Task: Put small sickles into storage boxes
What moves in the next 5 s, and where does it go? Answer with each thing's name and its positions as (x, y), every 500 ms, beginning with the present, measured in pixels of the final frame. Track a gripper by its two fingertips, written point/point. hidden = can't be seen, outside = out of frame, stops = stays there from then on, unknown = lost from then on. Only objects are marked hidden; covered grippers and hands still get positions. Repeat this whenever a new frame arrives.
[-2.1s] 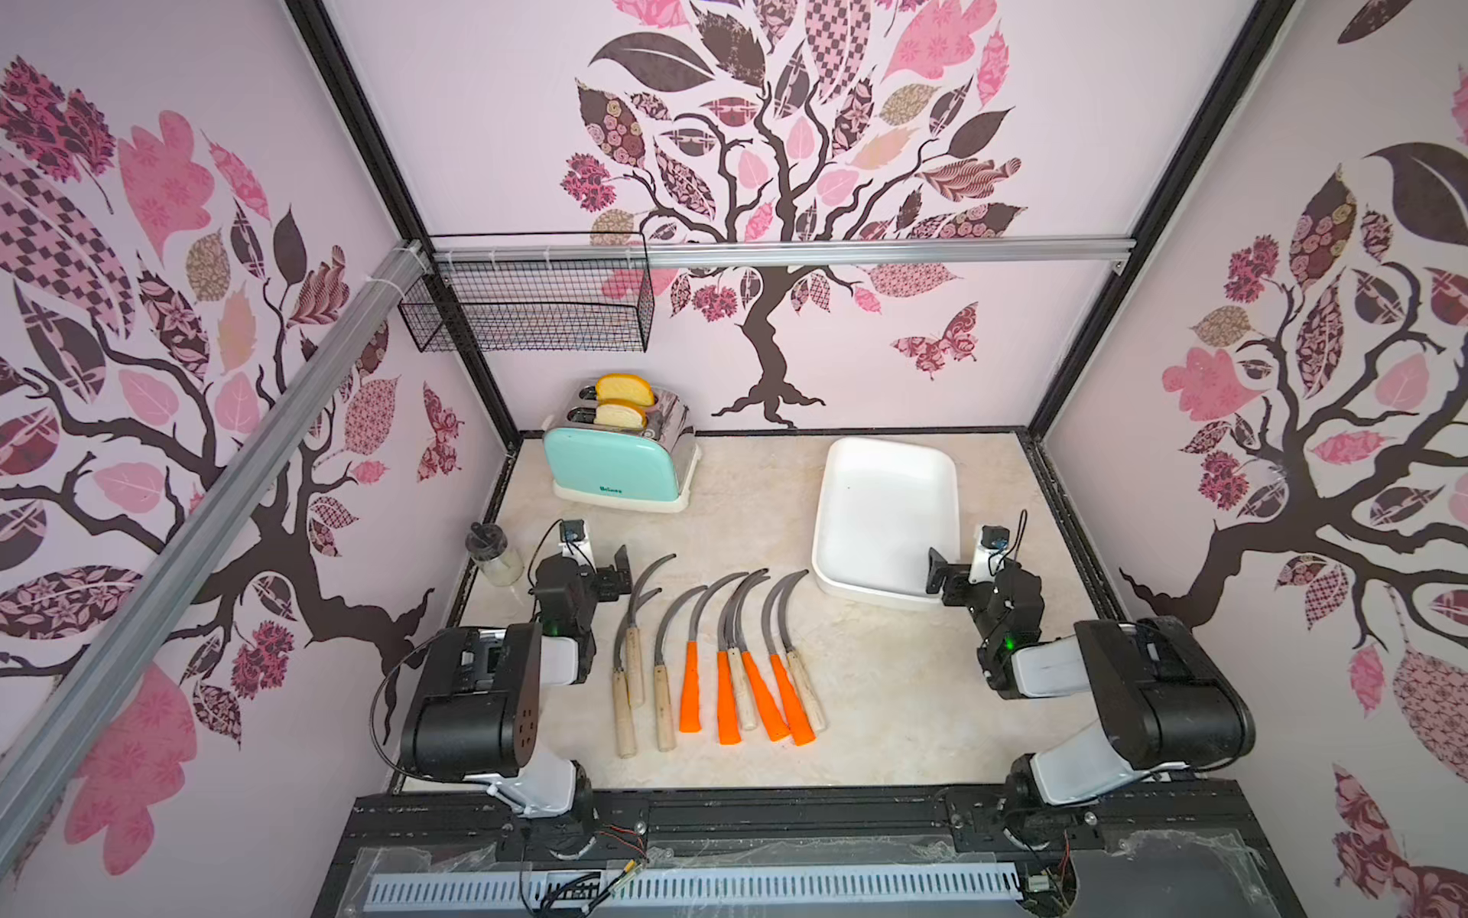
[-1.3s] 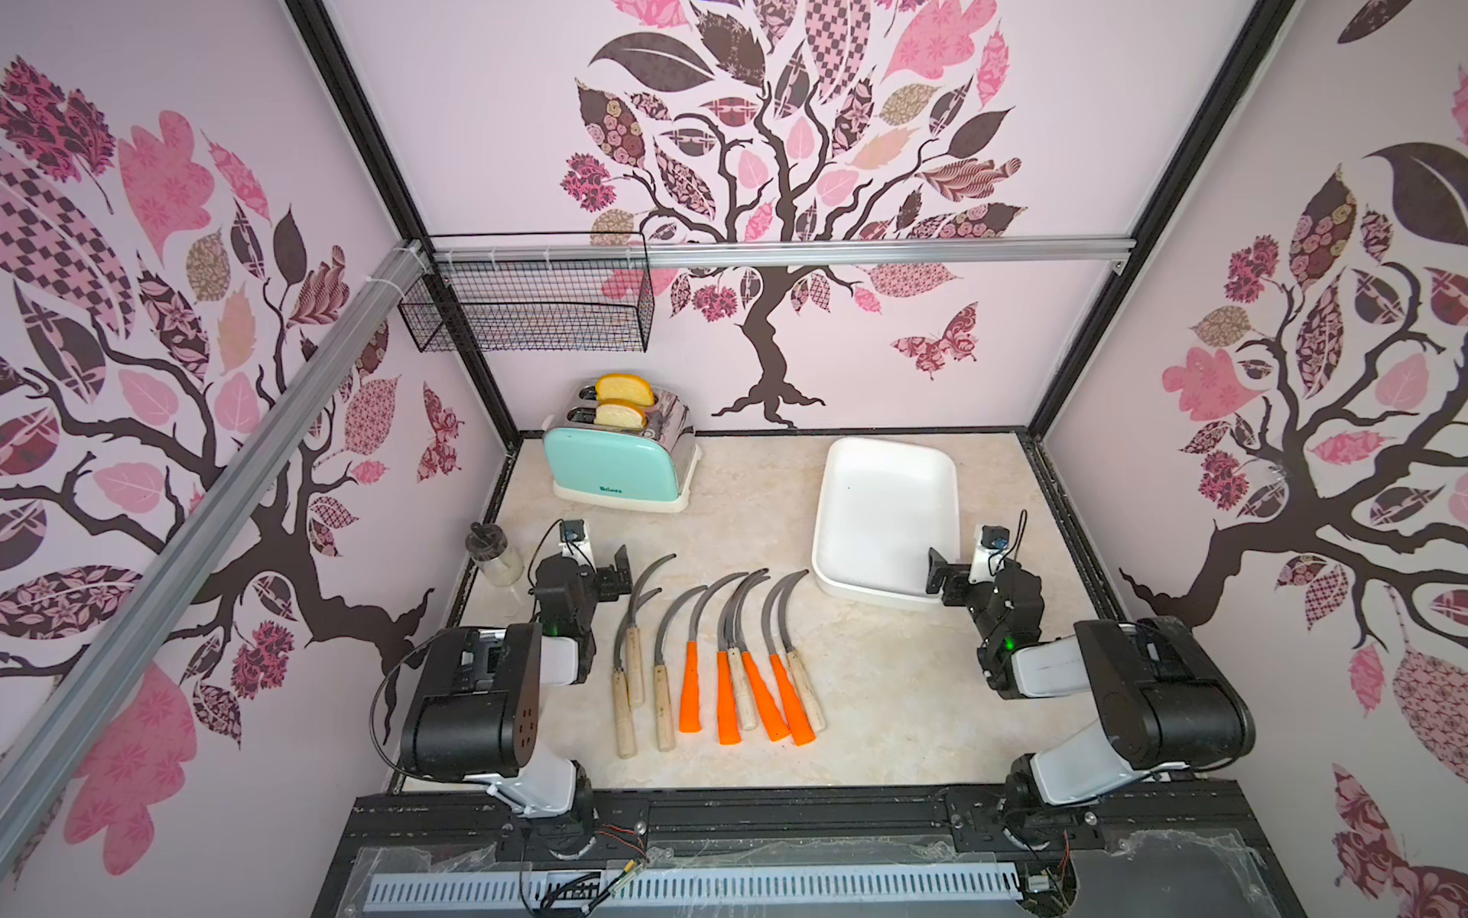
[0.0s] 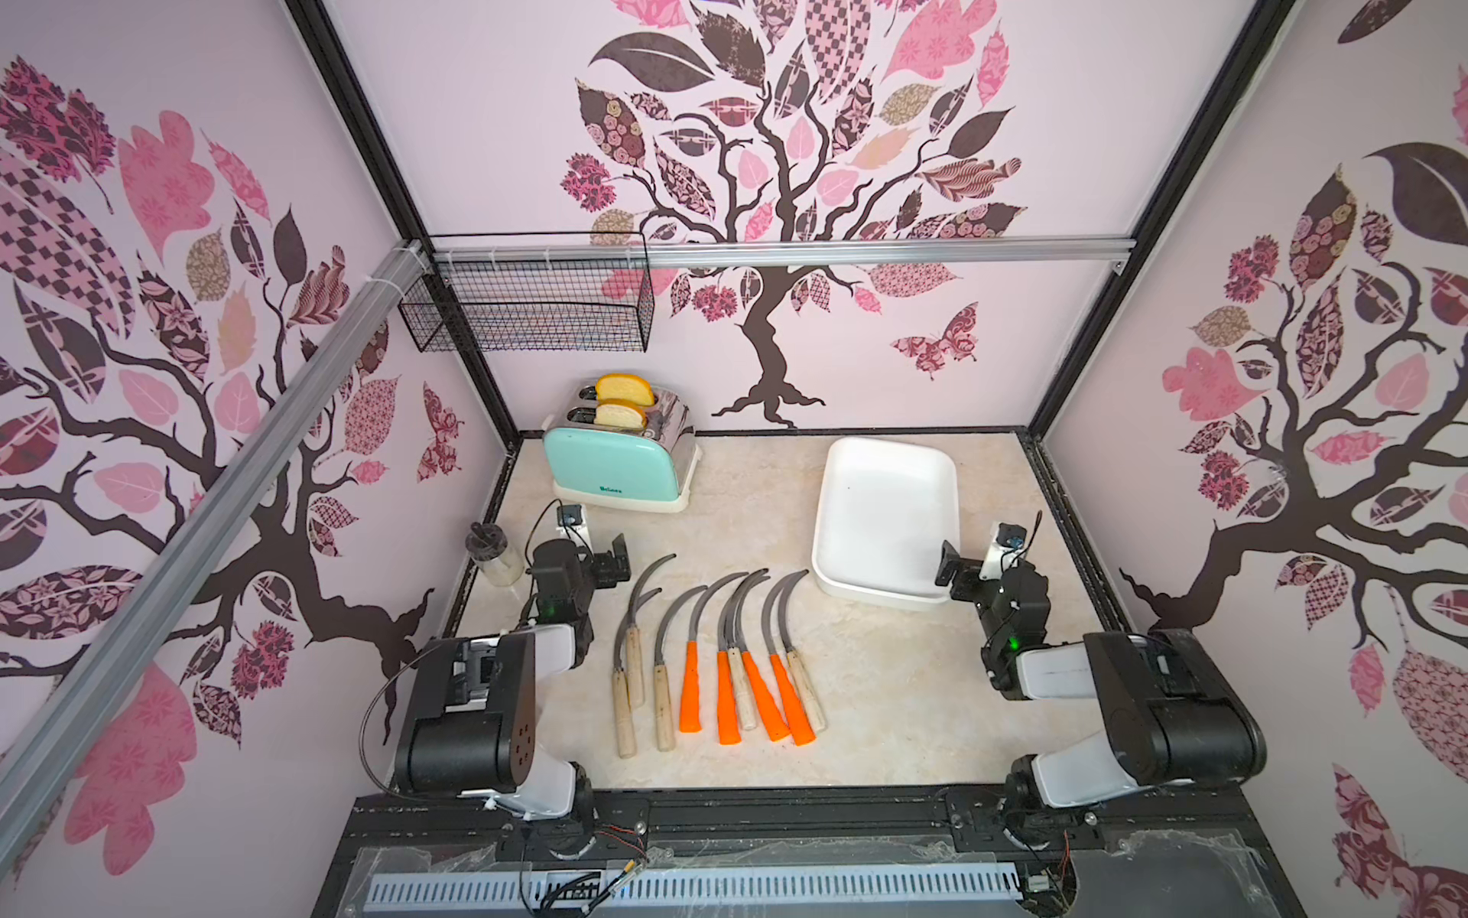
robot's left gripper: (567, 541)/(621, 536) (560, 514)/(618, 510) (567, 507)/(628, 514) (573, 522)/(635, 533) stops
robot's right gripper: (945, 543)/(998, 550) (981, 524)/(1036, 540) (952, 506)/(1001, 524) (884, 530)/(927, 541) (838, 570)/(883, 569) (827, 569)/(870, 565) (785, 609)/(833, 599) (785, 637)/(835, 628) (764, 692)/(822, 681) (784, 686)/(839, 681) (807, 677)/(848, 666)

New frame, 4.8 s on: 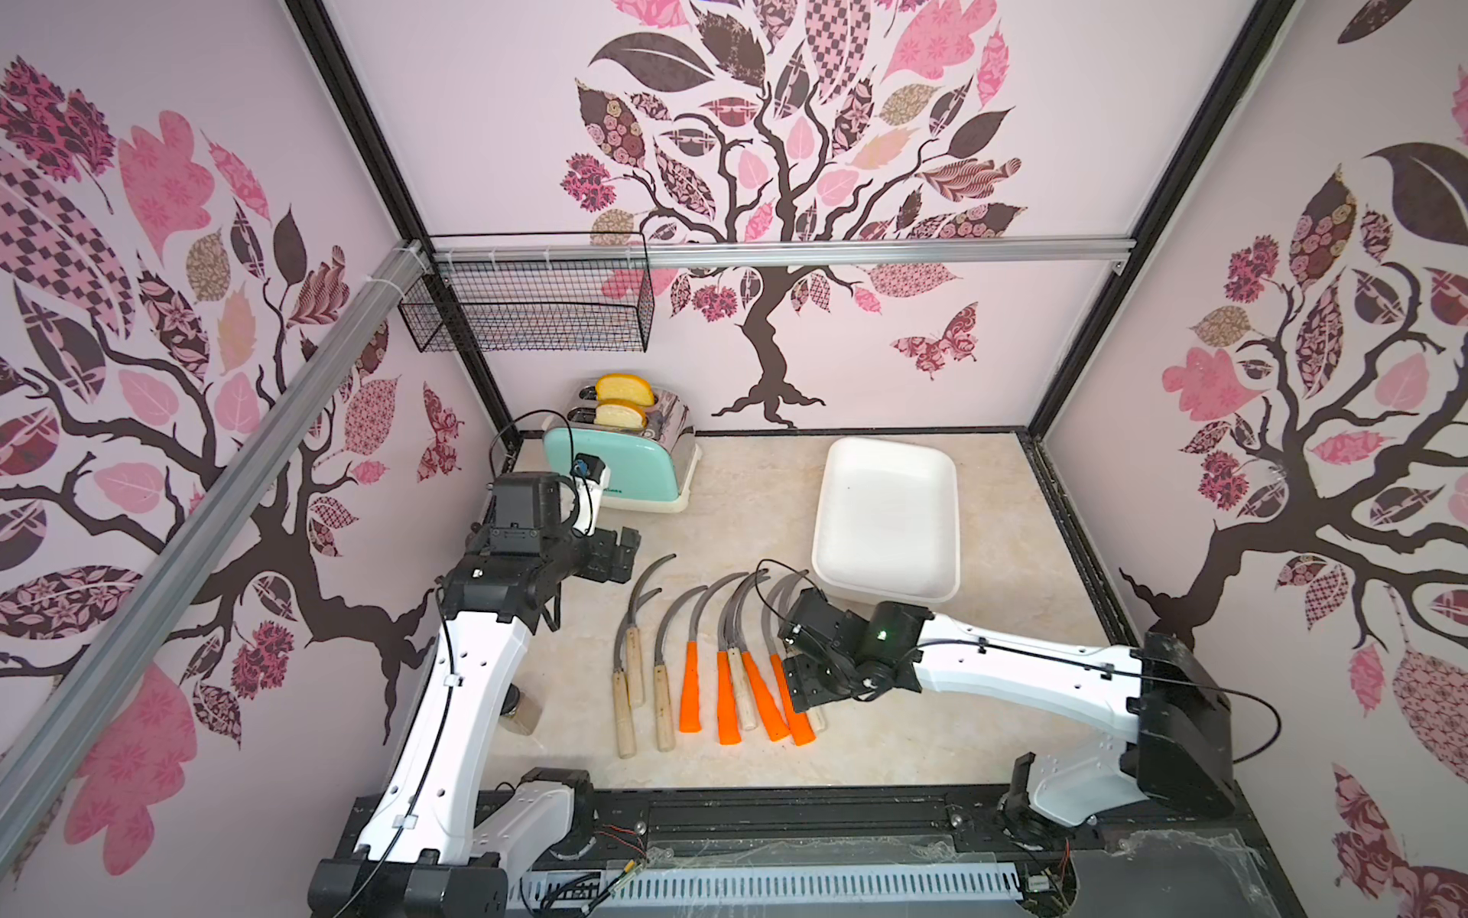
robot's right gripper: (791, 689)/(839, 677) (794, 673)/(833, 660) (790, 679)/(823, 667) (794, 680)/(823, 669) (797, 677)/(823, 667) (801, 678)/(822, 670) (803, 677)/(818, 672) (805, 677)/(817, 672) (807, 678)/(818, 673) (806, 679)/(818, 673) (797, 670)/(810, 664)

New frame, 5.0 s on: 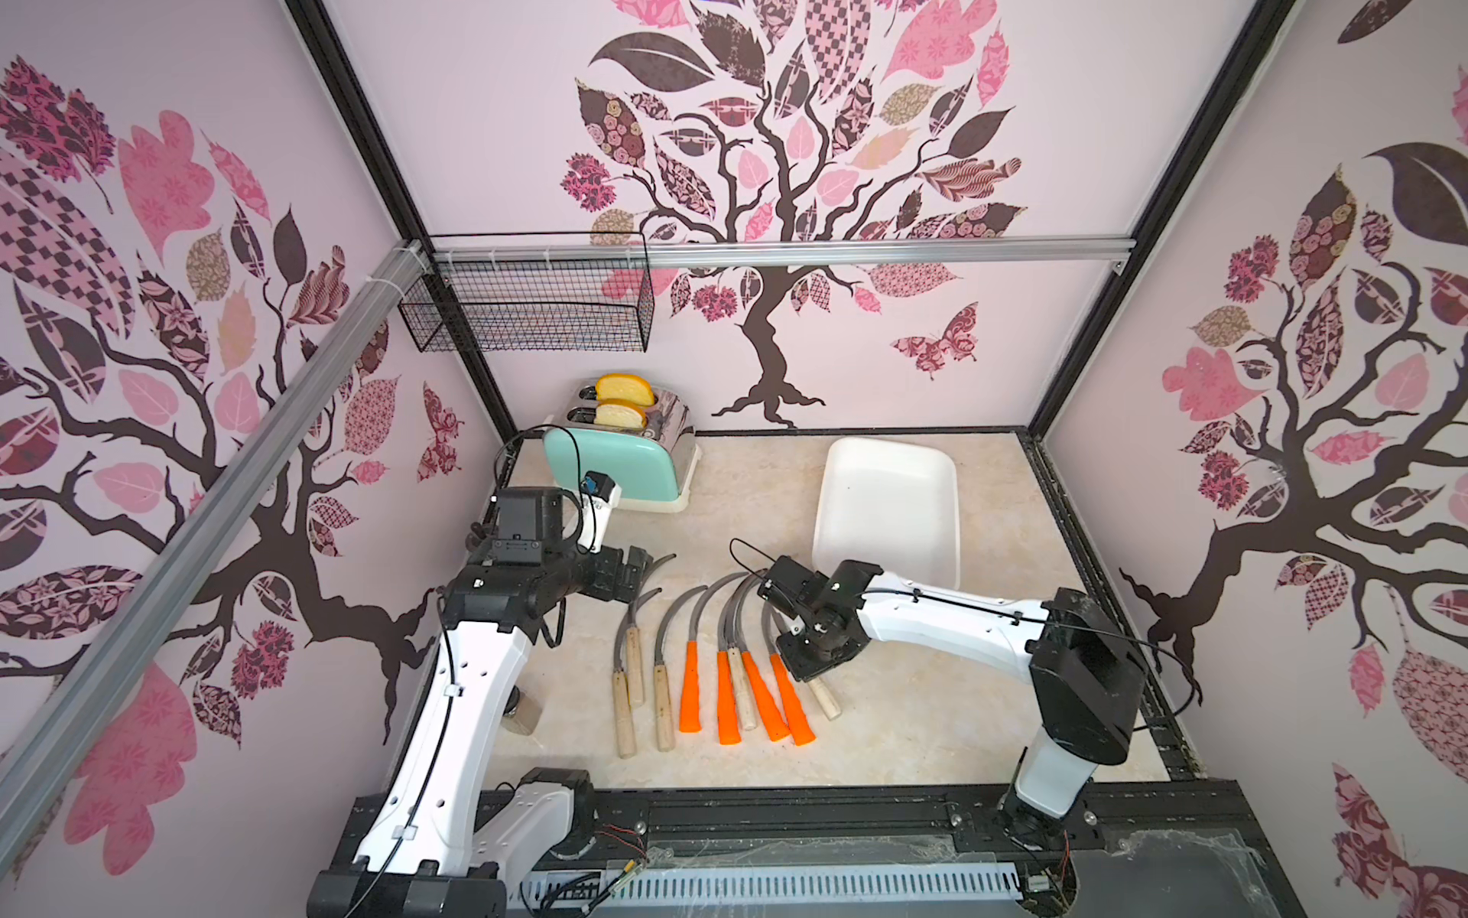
wooden-handled sickle: (801, 640) (780, 610) (796, 553) (858, 498) (858, 493) (859, 511) (859, 529) (860, 546) stops
robot's right gripper: (797, 670)/(810, 664) (774, 635)/(786, 629) (790, 578)/(803, 574) (846, 519)/(858, 520) (848, 515)/(860, 516) (847, 526)/(859, 528) (847, 553)/(858, 554) (850, 568)/(861, 570) stops

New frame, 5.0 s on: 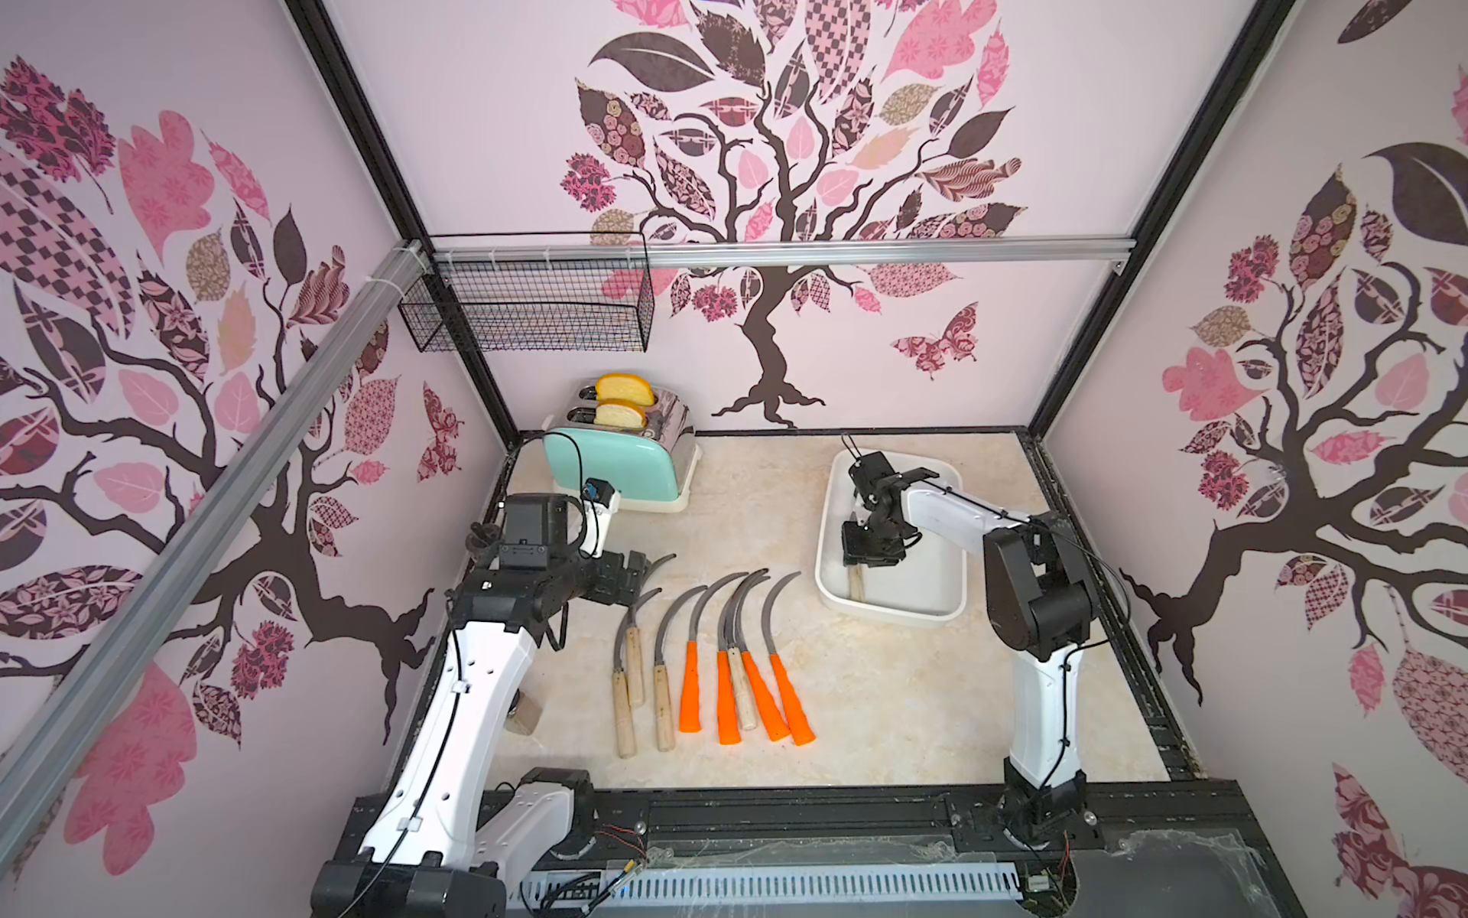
robot's right gripper: (845, 562)/(868, 564) (864, 520)/(889, 521) (844, 630)/(869, 625) (828, 675)/(852, 668) (790, 690)/(814, 681) (780, 691)/(803, 682) stops

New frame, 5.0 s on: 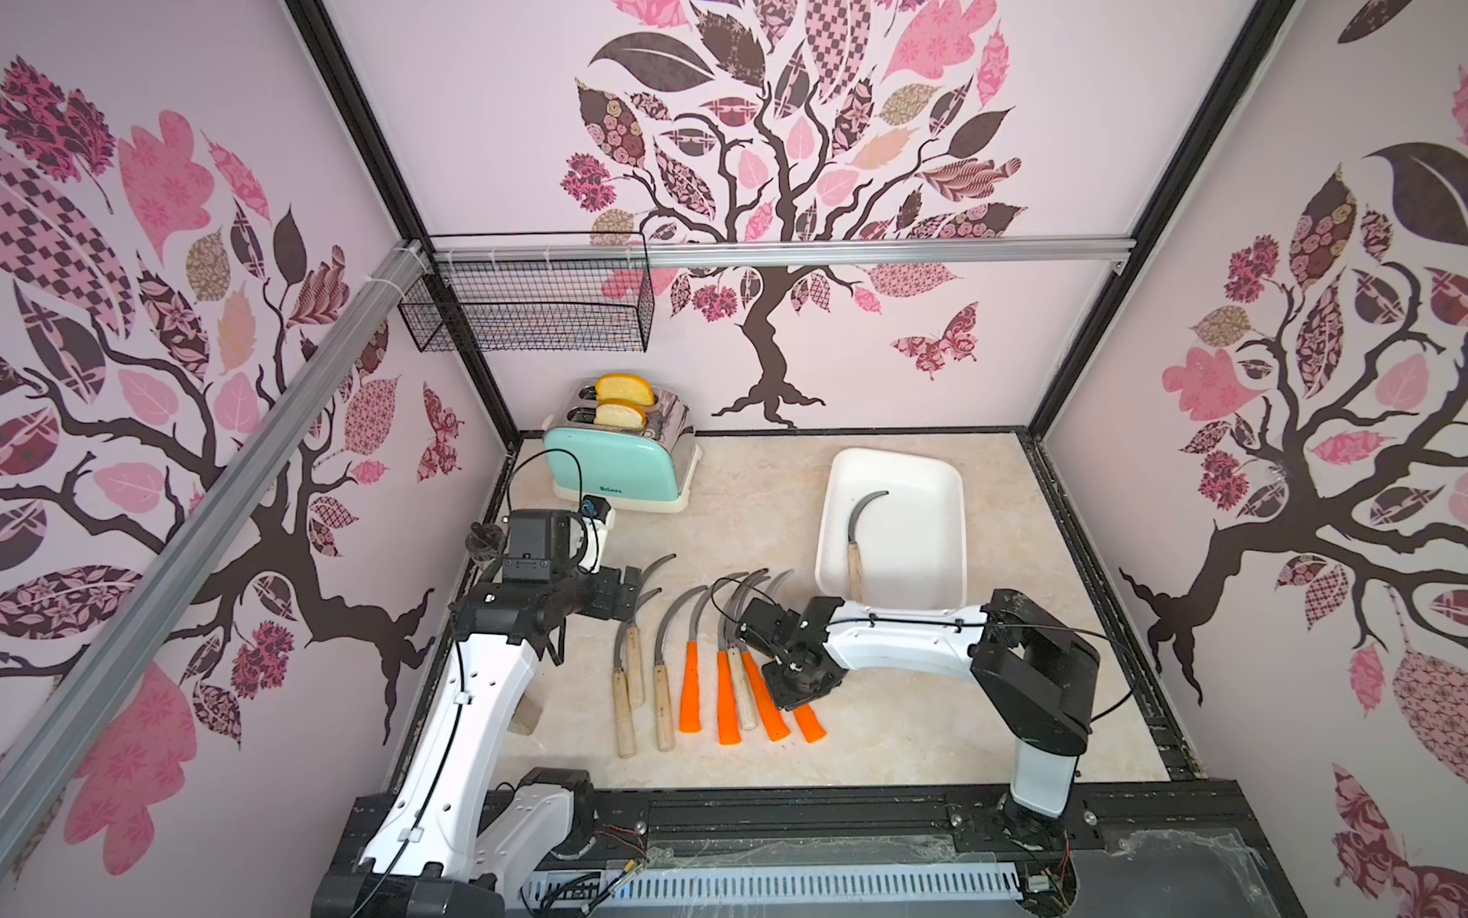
orange-handled sickle: (784, 668) (784, 668) (784, 668) (786, 666) (784, 659) (782, 656) (775, 643) (796, 578) (836, 541) (873, 523) (883, 530)
robot's right gripper: (786, 699)/(800, 693) (787, 698)/(800, 693) (788, 697)/(801, 691) (792, 697)/(804, 691) (792, 691)/(804, 685) (787, 690)/(799, 683) (781, 676)/(793, 669) (793, 606)/(806, 601) (832, 563)/(845, 562) (867, 535)/(879, 537) (874, 545)/(886, 548)

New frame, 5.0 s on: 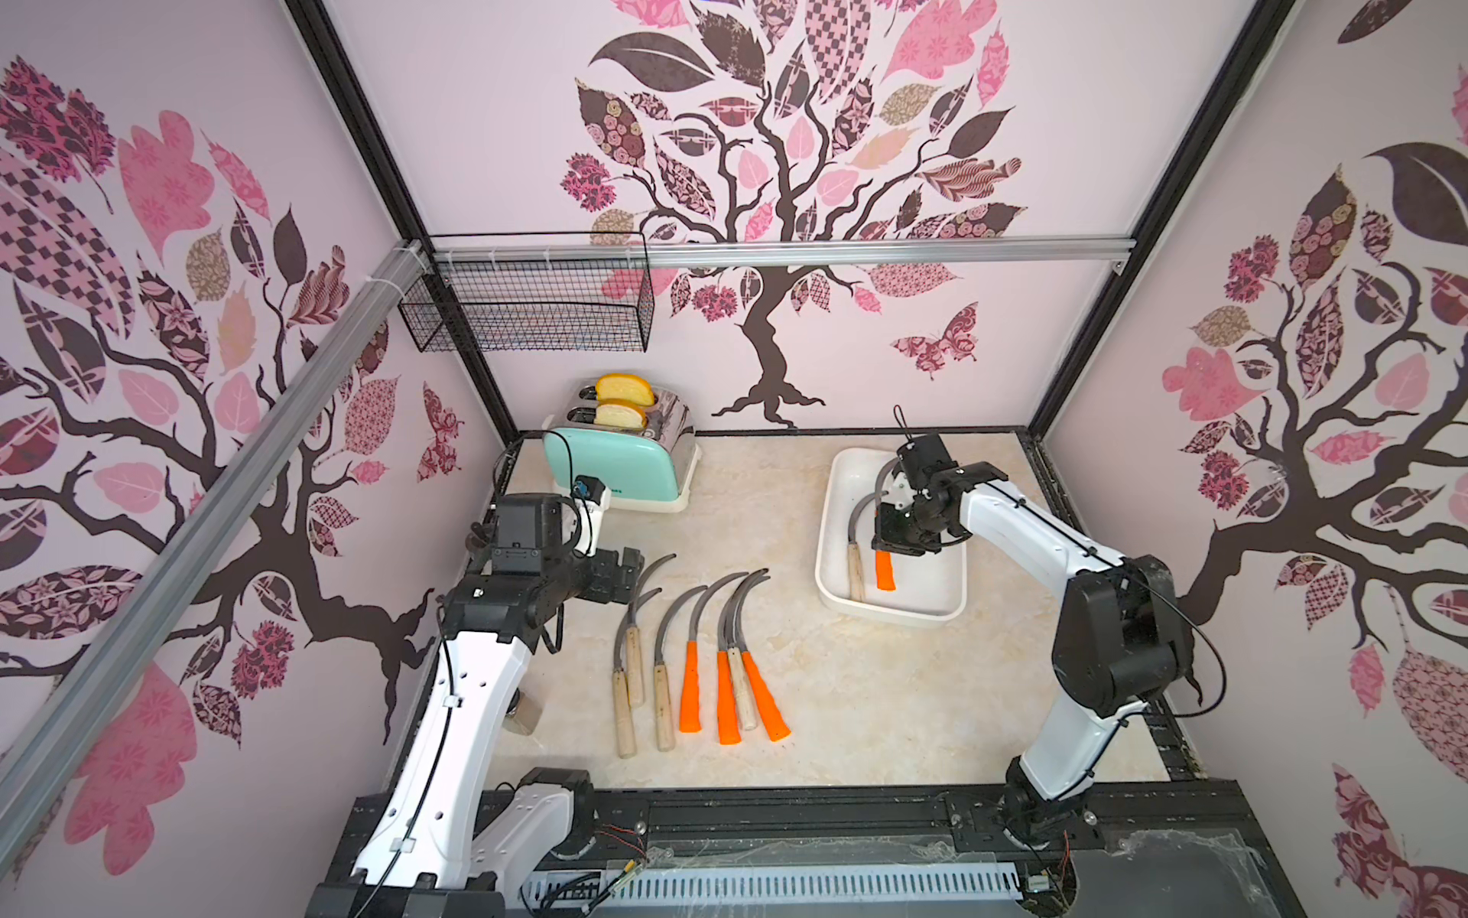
robot's left gripper: (581, 549)/(642, 562) (582, 550)/(643, 564) (585, 551)/(645, 565) (586, 551)/(646, 566) (586, 551)/(646, 566) (588, 549)/(647, 563) (588, 554)/(646, 567) (560, 556)/(622, 557) (533, 555)/(597, 549) (544, 554)/(606, 550) (550, 555)/(611, 552)
robot's right gripper: (874, 545)/(886, 548) (873, 552)/(884, 554) (875, 564)/(886, 567) (874, 570)/(886, 572) (871, 568)/(891, 572) (886, 523)/(907, 526) (843, 600)/(864, 598) (785, 671)/(801, 666) (745, 690)/(760, 684) (752, 688)/(769, 682) (760, 694)/(780, 687)

